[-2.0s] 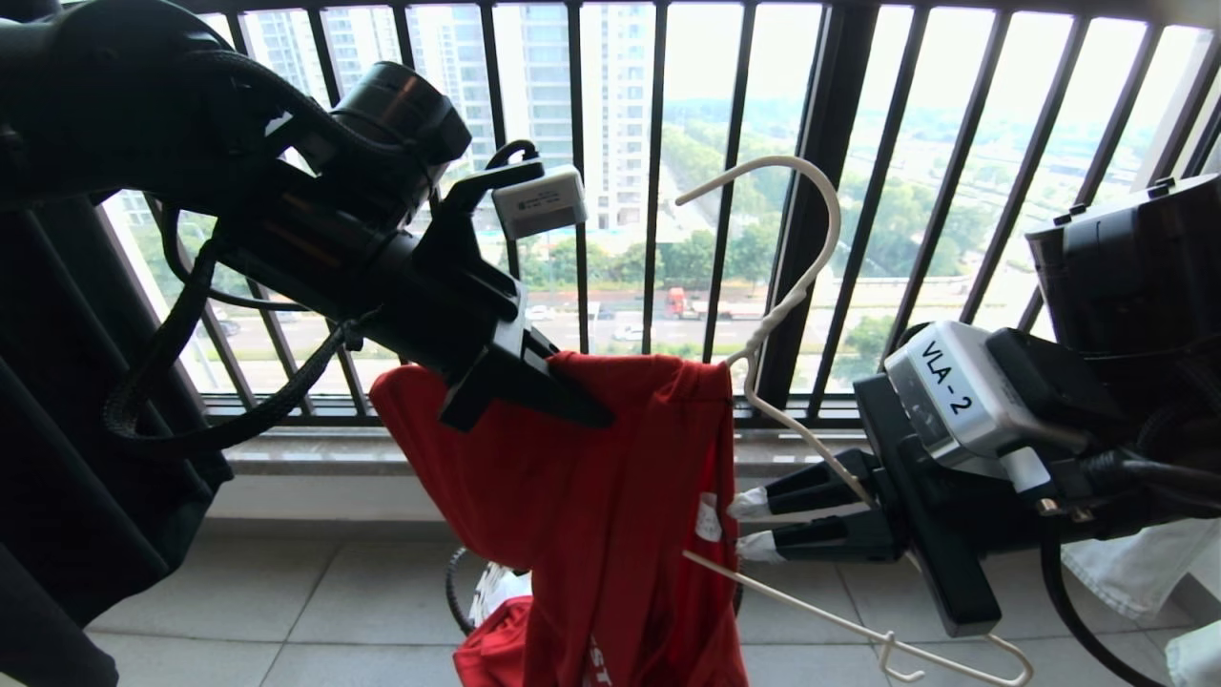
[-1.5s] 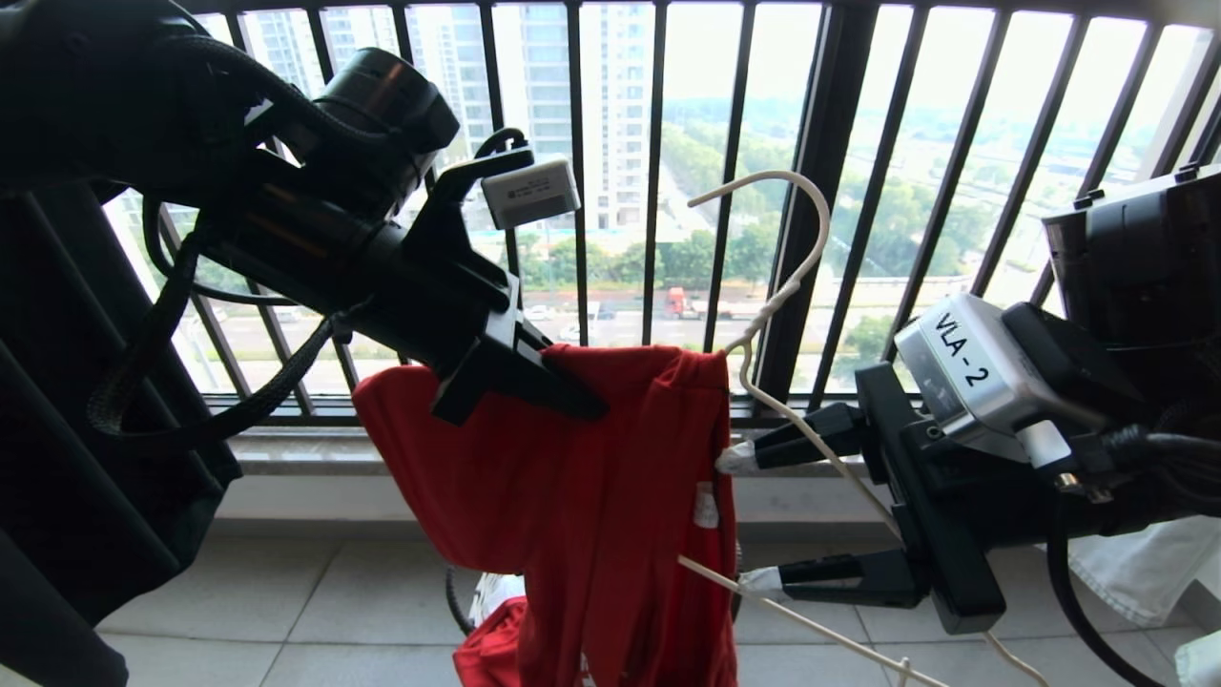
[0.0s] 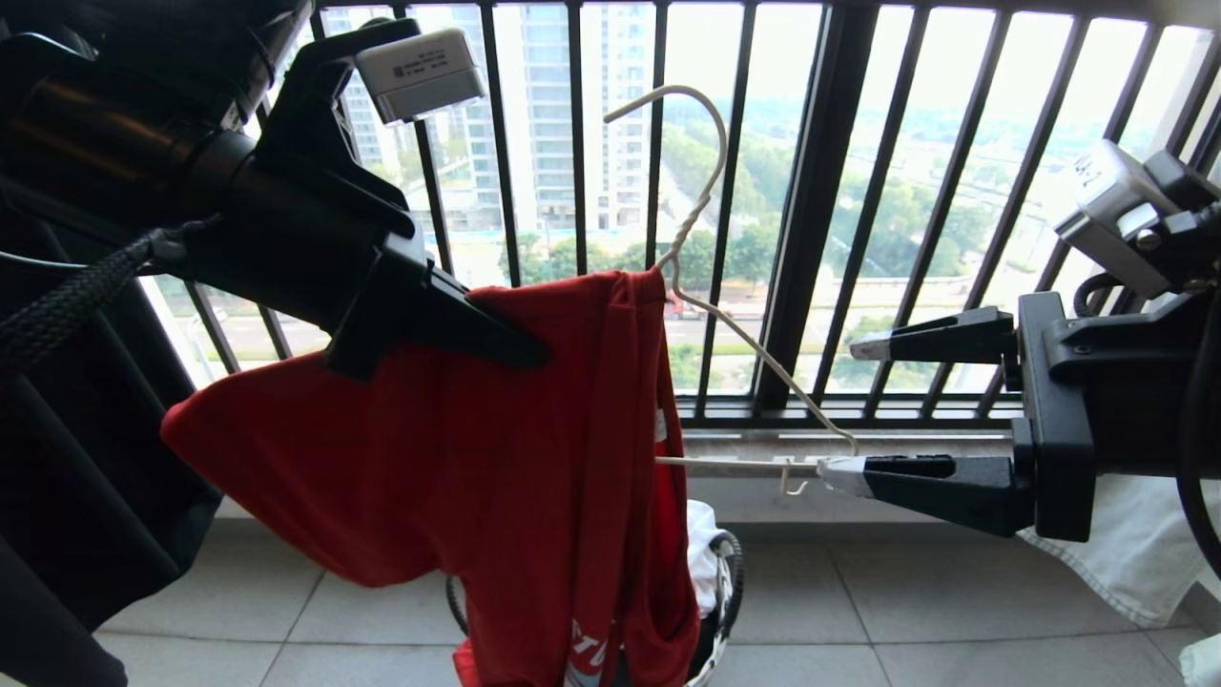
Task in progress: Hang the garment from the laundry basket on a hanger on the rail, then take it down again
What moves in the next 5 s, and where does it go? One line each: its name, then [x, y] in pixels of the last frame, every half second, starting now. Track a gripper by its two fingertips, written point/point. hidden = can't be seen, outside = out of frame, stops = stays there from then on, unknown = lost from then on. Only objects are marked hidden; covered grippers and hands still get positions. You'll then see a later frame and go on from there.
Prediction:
red t-shirt: [492, 469] [462, 455] [431, 441] [412, 428] [434, 423] [435, 426] [435, 425] [437, 422] [439, 418] [443, 411] [448, 403]
white wire hanger: [639, 340] [613, 307] [586, 274] [565, 246] [567, 238] [568, 242] [568, 241] [566, 237] [565, 233] [560, 227] [555, 219]
robot's left gripper: [545, 344]/[549, 349] [512, 310]/[516, 313] [496, 274]/[502, 274] [482, 274]/[487, 274] [495, 268]/[500, 268] [496, 272]/[501, 272] [495, 271]/[500, 271] [490, 268]/[495, 268] [487, 264]/[492, 264] [476, 250]/[481, 249] [469, 246]/[474, 245]
robot's right gripper: [828, 472]/[857, 355] [919, 456]/[934, 412] [843, 531]/[844, 530] [693, 544]/[722, 532] [643, 552]/[709, 533] [633, 505]/[717, 495] [616, 495]/[707, 483] [631, 491]/[680, 485] [695, 452]/[697, 452] [739, 424]/[741, 424] [771, 387]/[773, 387]

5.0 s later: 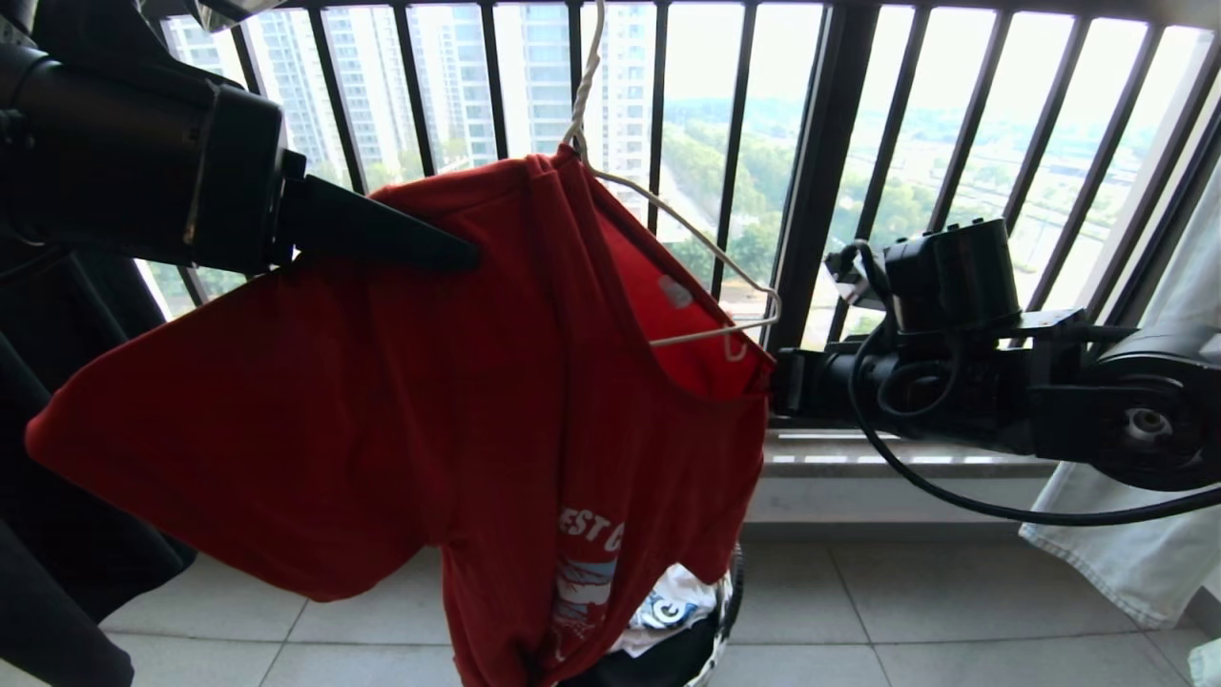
red t-shirt: [448, 403] [470, 400] [492, 397] [509, 409] [526, 420] [542, 431] [551, 429] [560, 426] [569, 417] [578, 404] [587, 391]
white wire hanger: [555, 219] [563, 219] [570, 218] [579, 236] [587, 255] [595, 273] [599, 277] [602, 281] [606, 276] [610, 267] [615, 258]
robot's left gripper: [469, 246]/[474, 245] [474, 252]/[479, 251] [492, 251]/[497, 251] [500, 262]/[505, 262] [526, 285]/[531, 285] [538, 290]/[544, 291] [550, 295]/[555, 295] [549, 293]/[555, 294] [550, 284]/[556, 284] [565, 273]/[570, 272] [569, 274]/[575, 273]
robot's right gripper: [771, 387]/[773, 387] [792, 359]/[793, 359] [810, 322]/[812, 322] [818, 291]/[820, 291] [791, 260]/[793, 260] [762, 261]/[763, 261] [735, 257]/[737, 257] [717, 251]/[720, 250] [699, 231]/[702, 231] [682, 203]/[684, 203] [671, 212]/[674, 212]

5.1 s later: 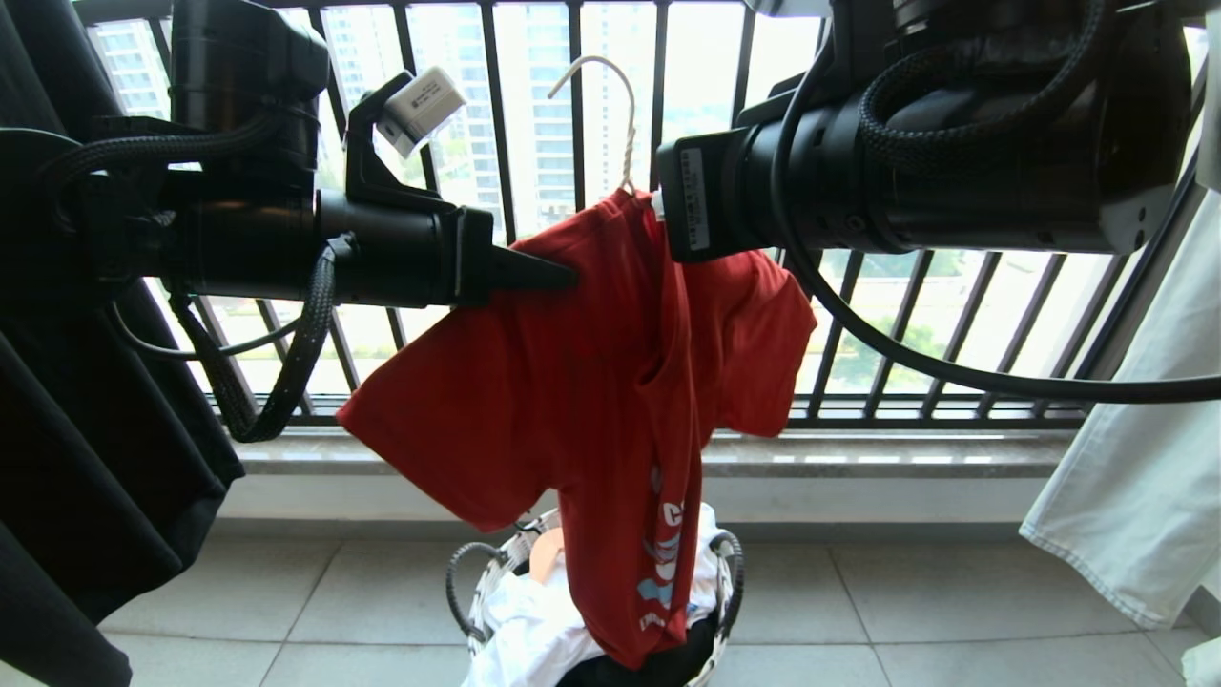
red t-shirt: [589, 387] [586, 383] [584, 388] [582, 396] [581, 400] [580, 402] [559, 389] [540, 383] [537, 390] [541, 403] [540, 409]
white wire hanger: [616, 256] [608, 222] [623, 212] [643, 208] [647, 213] [649, 216] [639, 192] [633, 186] [632, 202] [633, 226] [632, 241]
robot's left gripper: [569, 272]/[574, 271] [566, 242]/[572, 240] [560, 230]/[565, 228] [548, 237]/[550, 234] [532, 248]/[530, 243] [521, 245]/[519, 240] [492, 221]/[489, 215] [482, 211]/[478, 205] [477, 208]/[473, 201] [474, 203]/[469, 197] [491, 242]/[459, 212]
robot's right gripper: [661, 211]/[679, 208] [621, 235]/[710, 213] [741, 273]/[744, 272] [804, 241]/[820, 226] [845, 300]/[886, 195] [810, 274]/[848, 140] [731, 293]/[768, 164] [712, 337]/[733, 200] [699, 292]/[708, 238] [696, 261]/[697, 254] [707, 252]/[708, 244]

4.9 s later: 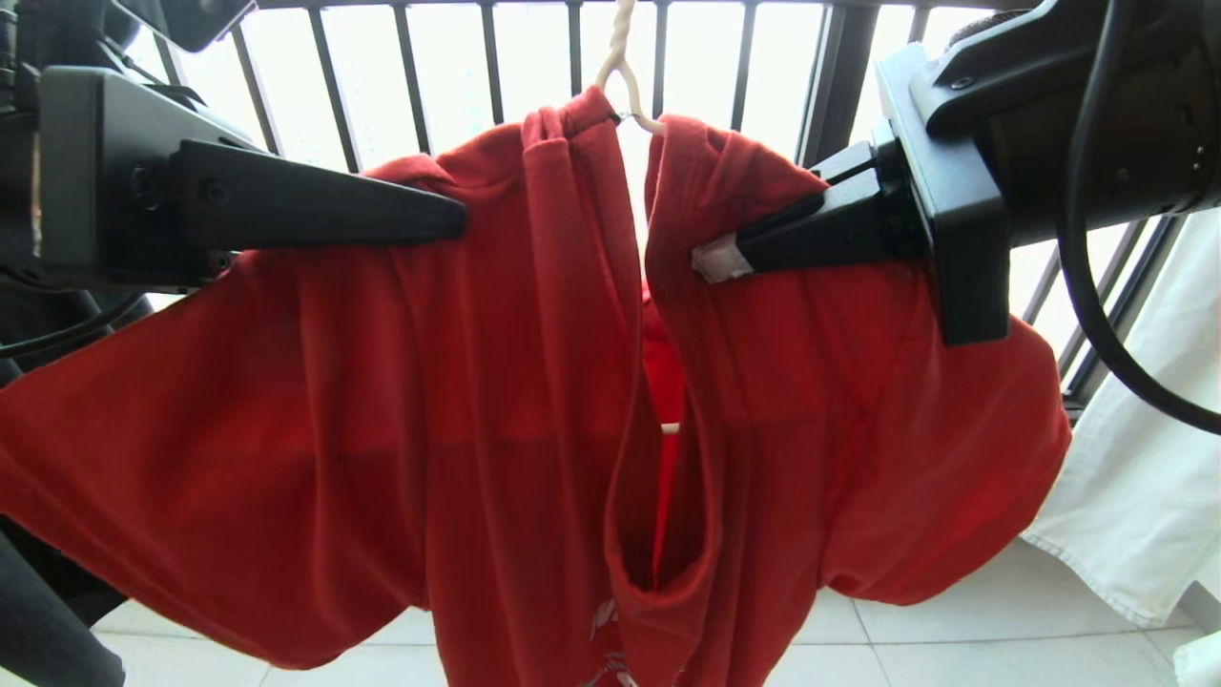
red t-shirt: [544, 412] [529, 401] [513, 391] [502, 381] [490, 372] [544, 370] [642, 379] [742, 388] [843, 397] [942, 442] [990, 495]
white wire hanger: [633, 244] [627, 234] [621, 223] [597, 212] [570, 200] [574, 199] [660, 202] [753, 206] [845, 210] [976, 253] [1064, 359]
robot's left gripper: [489, 239]/[464, 215] [472, 230]/[429, 187] [442, 206]/[403, 150] [413, 179]/[396, 118] [382, 149]/[378, 89] [330, 120]/[323, 47] [268, 76]/outside [265, 55]/[257, 6] [295, 81]/[295, 77] [184, 178]/[182, 175] [132, 171]/[128, 167]
robot's right gripper: [704, 254]/[705, 247] [717, 243]/[718, 236] [700, 233]/[702, 226] [656, 215]/[659, 209] [640, 217]/[643, 210] [639, 225]/[642, 219] [647, 229]/[649, 223] [710, 213]/[714, 209] [859, 238]/[864, 236] [1008, 296]/[1013, 293] [1102, 410]/[1108, 408]

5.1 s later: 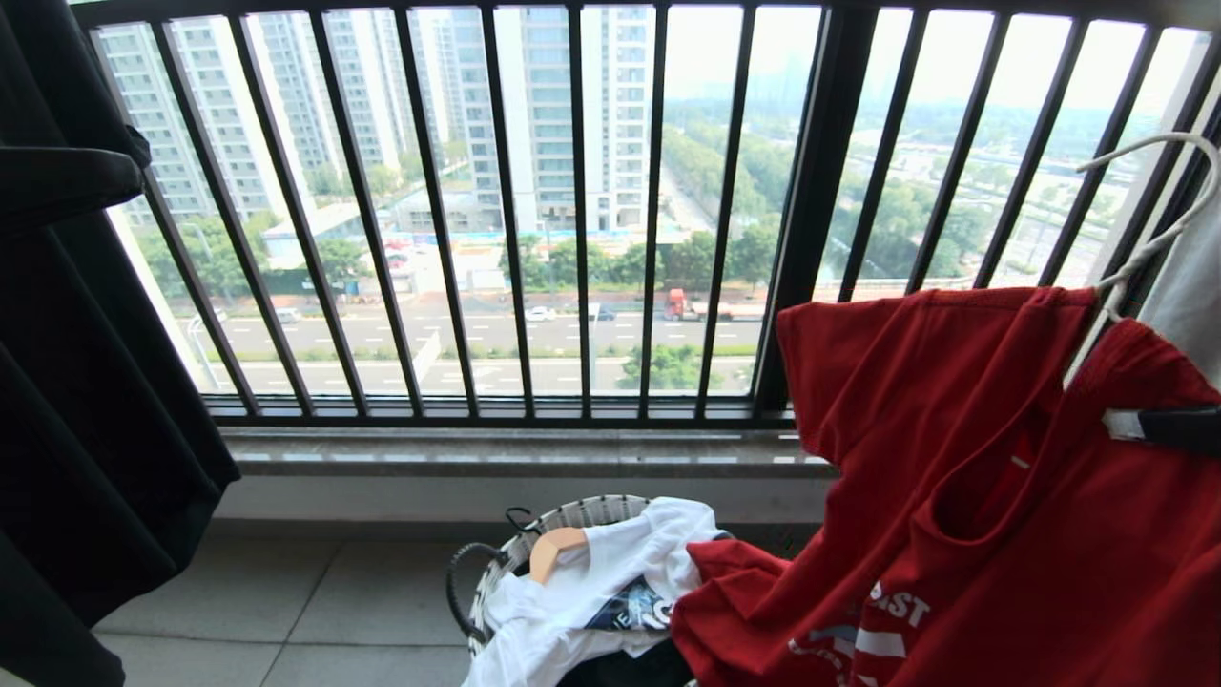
red t-shirt: [996, 502] [997, 516] [1003, 520] [1011, 519] [1020, 517] [1025, 519] [1030, 521] [1023, 510] [1022, 503] [1020, 485] [996, 475]
white wire hanger: [1076, 374] [1102, 406] [1116, 420] [1124, 425] [1132, 431] [1135, 437] [1137, 443] [1148, 428] [1148, 419] [1142, 388] [1101, 363]
robot's left gripper: [132, 170]/[128, 166] [131, 164]/[127, 160] [130, 163]/[127, 159] [124, 160]/[120, 156] outside outside outside outside outside outside outside
robot's right gripper: [1111, 424]/[1117, 422] [1150, 491]/[1157, 489] [1156, 495]/[1162, 492] [1171, 496]/[1178, 494] [1179, 499]/[1185, 497] [1182, 501]/[1189, 499] [1187, 509]/[1194, 506] [1203, 501]/[1209, 498] [1203, 491]/[1210, 489] [1197, 460]/[1204, 458] [1159, 432]/[1165, 430]

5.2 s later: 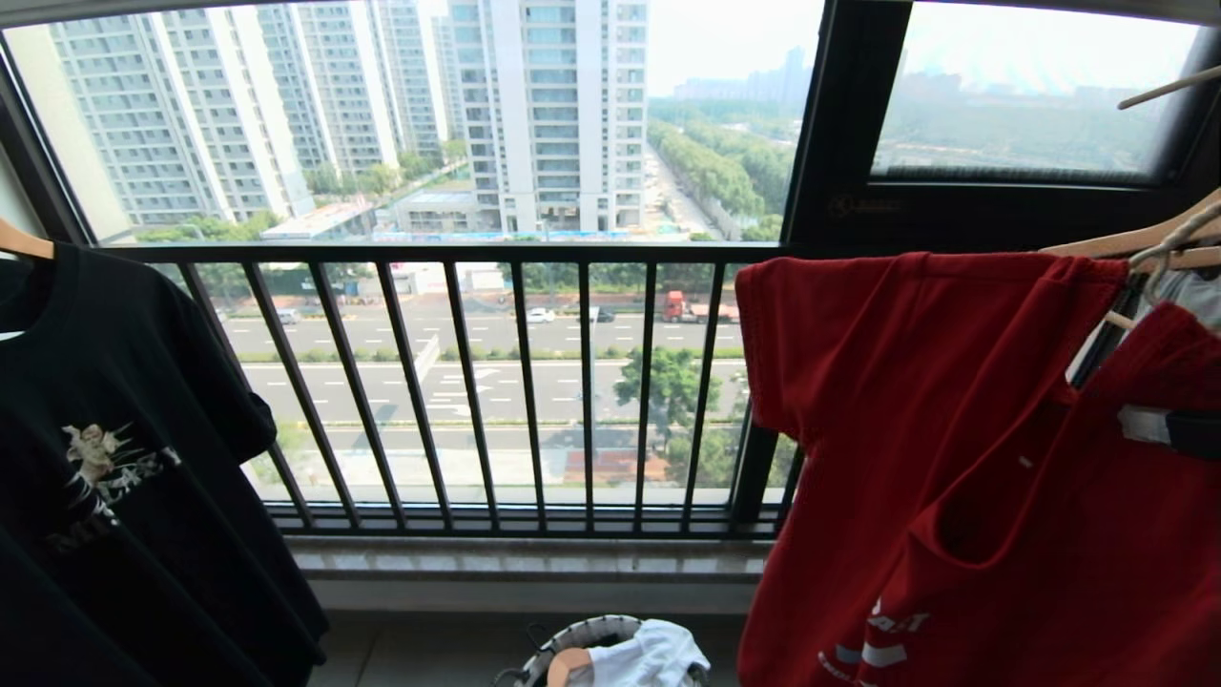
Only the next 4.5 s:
red t-shirt: [984, 471] [914, 447] [843, 423] [796, 416] [765, 394] [759, 394] [756, 397] [755, 400] [762, 407] [769, 415]
white wire hanger: [1082, 353] [968, 291] [855, 230] [793, 218] [760, 198] [750, 199] [744, 204] [737, 211] [732, 223] [727, 236]
robot's left gripper: outside [28, 88]/[21, 82] [54, 100]/[48, 94] [61, 101]/[55, 96] [54, 95]/[49, 89] [44, 84]/[39, 78] [28, 71]/[23, 64] [16, 54]/[11, 47] [13, 52]/[8, 45] [8, 49]/[2, 42]
robot's right gripper: [1124, 421]/[1129, 418] [984, 369]/[990, 366] [864, 281]/[871, 278] [811, 277]/[819, 274] [783, 252]/[790, 249] [786, 257]/[793, 254] [785, 236]/[792, 233] [762, 249]/[769, 246] [744, 251]/[750, 248] [713, 297]/[783, 258]

